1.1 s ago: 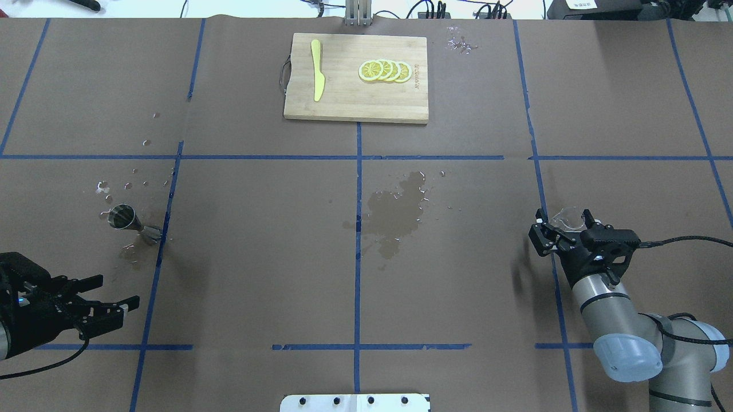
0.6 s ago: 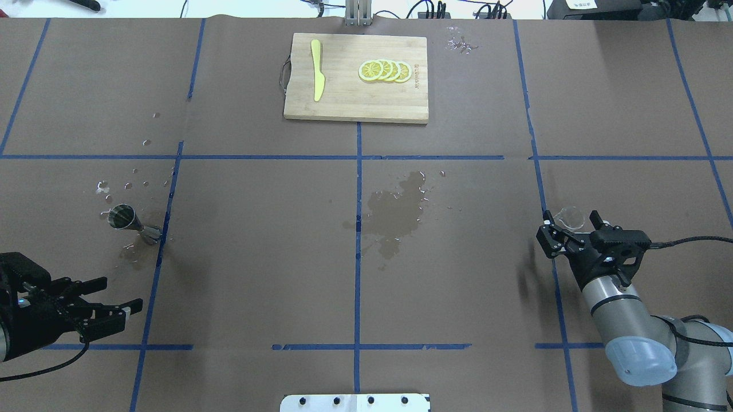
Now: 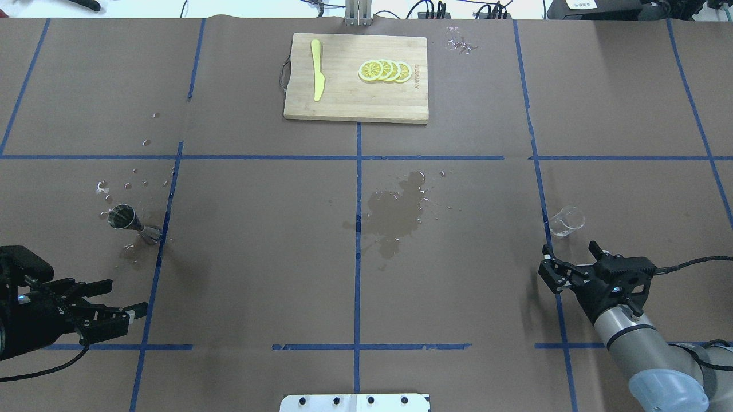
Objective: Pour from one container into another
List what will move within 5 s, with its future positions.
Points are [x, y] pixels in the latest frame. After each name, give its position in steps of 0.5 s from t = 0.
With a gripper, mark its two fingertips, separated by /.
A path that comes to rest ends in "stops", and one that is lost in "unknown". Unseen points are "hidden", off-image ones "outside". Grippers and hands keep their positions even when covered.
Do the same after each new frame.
robot's left gripper: [115, 285]/[147, 307] [115, 277]/[148, 298] [100, 241]/[139, 261] [57, 137]/[106, 165] [13, 77]/[60, 111] outside outside outside outside outside outside
robot's right gripper: [548, 249]/[591, 245] [576, 284]/[620, 277] [600, 309]/[647, 302] [629, 290]/[681, 284] [678, 231]/[732, 221] outside outside outside outside outside outside

